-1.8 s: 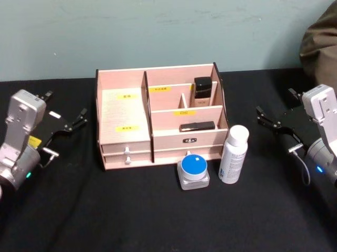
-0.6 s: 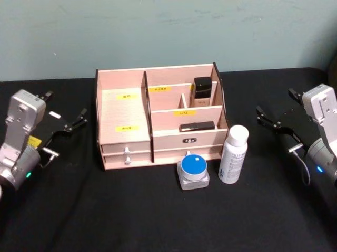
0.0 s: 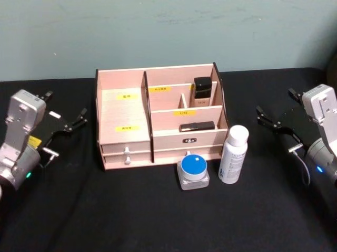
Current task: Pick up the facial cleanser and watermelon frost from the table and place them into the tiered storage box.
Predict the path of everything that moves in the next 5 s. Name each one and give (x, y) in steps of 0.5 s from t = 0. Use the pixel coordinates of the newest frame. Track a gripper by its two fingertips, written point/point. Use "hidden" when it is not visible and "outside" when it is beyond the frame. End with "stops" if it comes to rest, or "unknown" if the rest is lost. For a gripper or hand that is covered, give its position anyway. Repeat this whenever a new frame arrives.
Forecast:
robot's right gripper: (260, 110)/(291, 93) (264, 98)/(296, 80) (258, 101)/(290, 79) (242, 135)/(270, 109) (234, 156)/(259, 134) (229, 162)/(252, 141) (223, 160)/(246, 138) (219, 157)/(242, 136) (220, 155)/(240, 137) (224, 152)/(237, 140) (223, 151)/(237, 139)

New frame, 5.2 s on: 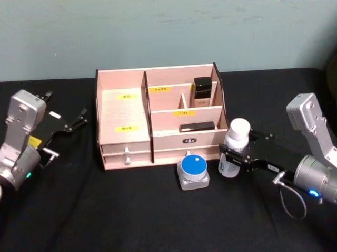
white plastic bottle: (234, 148) (227, 124) (210, 103) (192, 90) (183, 85) (178, 81) (172, 78) (171, 87) (170, 95) (169, 96) (166, 94)
robot's right gripper: (223, 146)/(237, 133) (217, 122)/(231, 106) (197, 104)/(211, 87) (179, 88)/(192, 72) (166, 79)/(179, 64) (161, 74)/(174, 60) (161, 77)/(173, 63) (160, 88)/(172, 74) (159, 96)/(171, 83) (160, 97)/(172, 84) (156, 101)/(176, 80)

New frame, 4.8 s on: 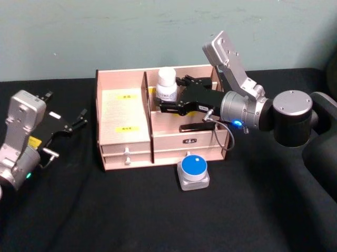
robot's right gripper: (157, 100)/(174, 81) (159, 96)/(179, 73) (171, 93)/(193, 69) (177, 127)/(200, 101) (187, 170)/(210, 144) (195, 183)/(217, 160) (190, 188)/(212, 164) (190, 186)/(212, 163) (187, 180)/(209, 157) (184, 178)/(206, 155) (182, 179)/(203, 156)

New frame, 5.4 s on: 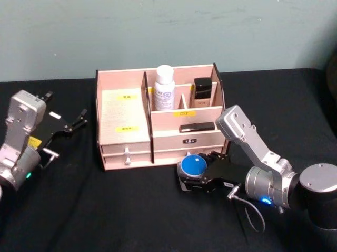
clear jar with blue lid: (193, 173) (192, 174) (192, 173) (180, 165) (160, 147) (140, 129) (127, 115) stops
robot's right gripper: (183, 177)/(201, 157) (185, 176)/(200, 159) (185, 175)/(200, 158) (173, 167)/(188, 148) (144, 149)/(159, 128) (124, 127)/(139, 107) (119, 117)/(135, 98) (118, 113)/(134, 95) (119, 114)/(134, 96) (116, 117)/(137, 93) (126, 91)/(150, 63)

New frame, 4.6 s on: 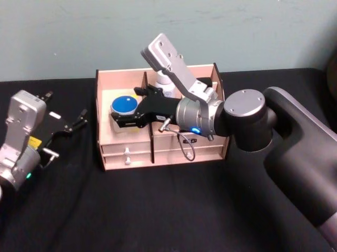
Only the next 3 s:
robot's right gripper: (116, 115)/(137, 91) (132, 85)/(158, 57) (197, 63)/(229, 40) (233, 73)/(267, 55) (243, 85)/(276, 70) stops

